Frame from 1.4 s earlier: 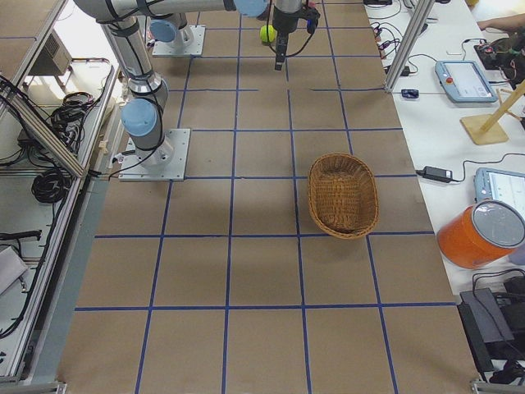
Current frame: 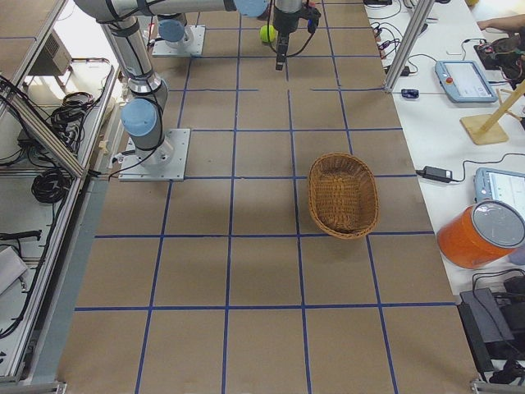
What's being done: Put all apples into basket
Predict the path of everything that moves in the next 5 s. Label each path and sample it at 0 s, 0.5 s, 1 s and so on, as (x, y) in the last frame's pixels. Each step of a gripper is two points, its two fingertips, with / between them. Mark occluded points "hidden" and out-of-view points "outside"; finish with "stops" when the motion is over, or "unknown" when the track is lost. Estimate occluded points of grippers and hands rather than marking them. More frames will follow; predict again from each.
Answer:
green apple: (267, 34) (269, 34) (270, 34) (274, 46) (281, 62) (287, 79) (288, 80) (289, 80) (288, 80) (287, 80) (304, 104)
robot's left gripper: (277, 1)/(277, 12) (267, 22)/(265, 32) (268, 29)/(267, 38) (278, 32)/(281, 40) (284, 62)/(292, 68) (284, 74)/(295, 80) (292, 47)/(300, 55) (293, 5)/(294, 16) outside outside/(273, 1) (268, 3)/(263, 10)
robot's right gripper: (281, 54)/(279, 70) (281, 54)/(279, 70) (281, 58)/(279, 74) (280, 64)/(278, 80) (282, 66)/(280, 82) (298, 80)/(298, 96) (301, 81)/(303, 97) (288, 60)/(295, 74) (281, 63)/(289, 77) (284, 73)/(291, 86) (294, 70)/(301, 82)

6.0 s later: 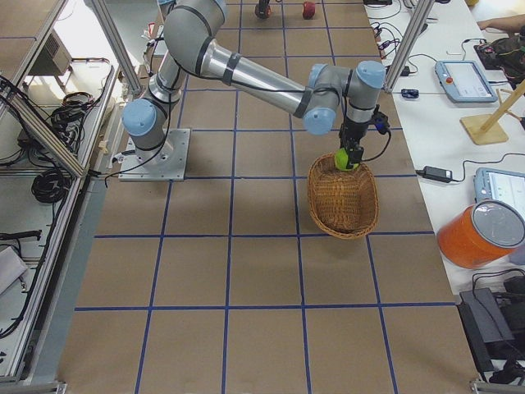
green apple: (345, 159) (341, 182) (338, 205) (336, 218) stops
dark purple apple: (262, 11) (271, 31) (281, 52) (286, 63) hidden (290, 77) (288, 77) (287, 77) (286, 77) (286, 77) (290, 76)
robot's left gripper: (268, 11)/(266, 17) (281, 16)/(282, 22) (283, 44)/(290, 50) (284, 72)/(297, 76) (285, 72)/(301, 73) (294, 42)/(308, 46) (301, 9)/(307, 16) outside/(312, 4) outside/(310, 8) (311, 5)/(308, 13) (308, 6)/(307, 13)
robot's right gripper: (342, 166)/(349, 182) (339, 201)/(344, 218) (337, 201)/(343, 221) (332, 146)/(339, 166) (320, 99)/(331, 117) (300, 68)/(314, 83) (288, 62)/(298, 77) (287, 66)/(292, 81) (286, 66)/(288, 82) (285, 67)/(285, 83) (285, 70)/(285, 85)

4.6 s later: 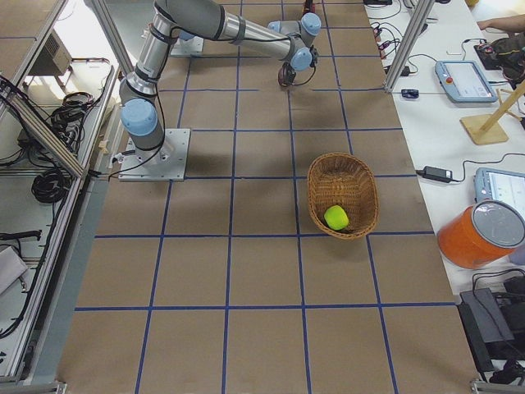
dark purple apple: (285, 77) (290, 76) (300, 84) (322, 118) (334, 153) (339, 190) (341, 195) stops
red apple: (308, 10) (306, 9) (303, 18) (299, 48) (294, 69) (289, 81) (287, 83) (286, 82) (285, 82) (285, 82) (297, 84)
robot's left gripper: (311, 5)/(308, 13) (307, 6)/(307, 13) (301, 16)/(305, 22) (300, 45)/(308, 52) (287, 72)/(294, 80) (286, 63)/(295, 73) (284, 21)/(288, 31) outside outside outside outside
robot's right gripper: (284, 68)/(285, 83) (286, 70)/(286, 85) (301, 70)/(300, 85) (327, 105)/(325, 121) (336, 155)/(337, 172) (339, 176)/(341, 195) (336, 143)/(340, 161) (317, 86)/(326, 101) (293, 68)/(301, 82) (281, 70)/(288, 84) (281, 77)/(287, 89)

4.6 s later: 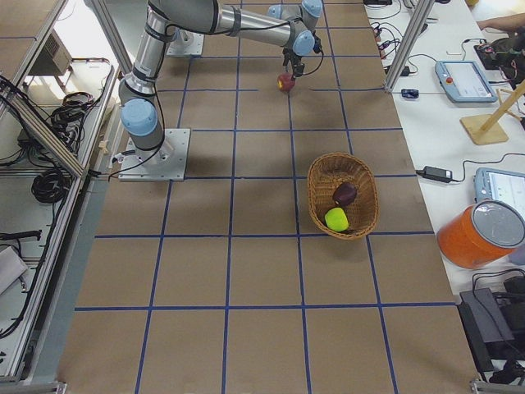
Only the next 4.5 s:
red apple: (285, 82) (299, 84) (312, 87) (323, 108) (333, 155) (335, 172) (333, 176) stops
robot's right gripper: (280, 72)/(286, 86) (283, 77)/(288, 89) (303, 76)/(306, 88) (328, 115)/(331, 130) (333, 159)/(336, 174) (328, 154)/(332, 174) (316, 109)/(321, 128) (287, 64)/(288, 82) (273, 58)/(273, 75) (272, 56)/(271, 73)

